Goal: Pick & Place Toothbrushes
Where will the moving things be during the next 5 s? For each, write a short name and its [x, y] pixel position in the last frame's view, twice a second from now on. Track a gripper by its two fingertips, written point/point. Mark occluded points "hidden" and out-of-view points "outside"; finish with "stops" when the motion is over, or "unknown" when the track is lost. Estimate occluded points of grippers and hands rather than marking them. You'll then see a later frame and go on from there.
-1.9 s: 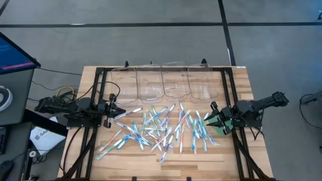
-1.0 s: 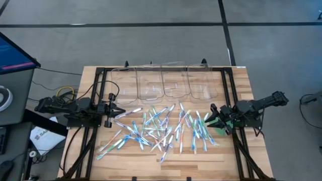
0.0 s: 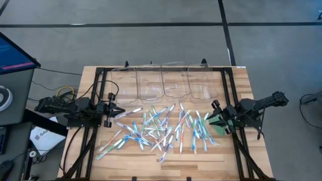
robot's left gripper: [126, 111]/[126, 111] [127, 111]/[127, 112] [129, 112]/[129, 113] [130, 115]/[130, 115] [132, 113]/[131, 117] stops
robot's right gripper: [209, 124]/[207, 120] [209, 124]/[206, 120] [209, 122]/[207, 118] [208, 117]/[207, 108] [199, 124]/[196, 114] [188, 130]/[185, 120] [180, 130]/[178, 122] [182, 126]/[179, 119] [183, 127]/[179, 120] [182, 127]/[178, 121] [181, 129]/[176, 123]

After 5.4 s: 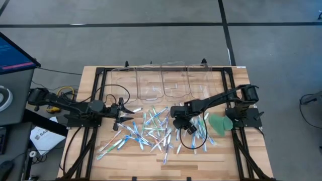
pink and white toothbrush: [182, 121] [183, 120] [183, 120] [182, 120] [181, 119] [182, 118] [194, 113] [205, 96] [206, 82] [205, 78] [202, 79]
robot's right gripper: [181, 128]/[178, 124] [182, 126]/[180, 123] [181, 125]/[180, 124] [180, 123]/[180, 123] [180, 121]/[180, 121] [184, 121]/[184, 121] [194, 115]/[194, 115] [200, 92]/[200, 92] [204, 76]/[204, 76] [201, 72]/[201, 72] [199, 77]/[199, 77]

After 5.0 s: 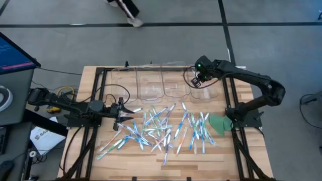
pink and white toothbrush: [202, 79] [200, 88] stops
robot's right gripper: [199, 77]/[199, 77] [197, 82]/[199, 80] [200, 82]/[203, 79] [195, 104]/[195, 100] [188, 121]/[185, 117] [185, 120]/[183, 116] [182, 121]/[180, 118] [183, 122]/[180, 119] [184, 122]/[181, 119] stops

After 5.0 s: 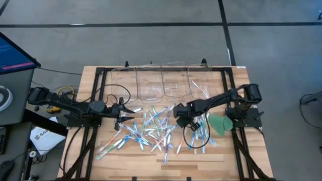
blue and white toothbrush: [180, 123] [178, 115] [177, 108] [175, 81] [174, 76] [176, 84] stops
robot's left gripper: [135, 113]/[135, 118] [135, 113]/[135, 118] [135, 113]/[135, 118] [135, 113]/[135, 118] [135, 113]/[135, 118] [135, 113]/[135, 118] [135, 113]/[135, 118] [135, 115]/[134, 119] [134, 119]/[133, 123] [135, 117]/[133, 126] [135, 122]/[131, 130]
robot's right gripper: [183, 120]/[182, 120] [182, 120]/[182, 120] [183, 102]/[183, 102] [178, 74]/[178, 74] [179, 77]/[179, 77] [178, 79]/[179, 77] [177, 91]/[178, 88] [193, 94]/[194, 91] [201, 104]/[203, 101] [185, 111]/[186, 107] [180, 113]/[180, 109]

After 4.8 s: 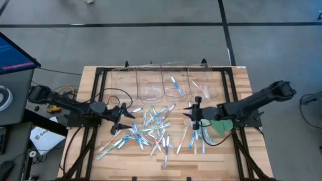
purple and white toothbrush: [138, 140] [138, 140] [138, 138] [138, 136] [139, 132] [141, 132] [142, 126] [133, 104] [125, 82] stops
robot's left gripper: [135, 119]/[132, 128] [136, 127]/[133, 134] [136, 127]/[133, 134] [135, 128]/[134, 133] [135, 130]/[134, 131] [138, 131]/[137, 132] [141, 126]/[141, 128] [127, 93]/[127, 94] [120, 87]/[120, 87] stops
robot's right gripper: [183, 113]/[183, 109] [177, 116]/[177, 112] stops

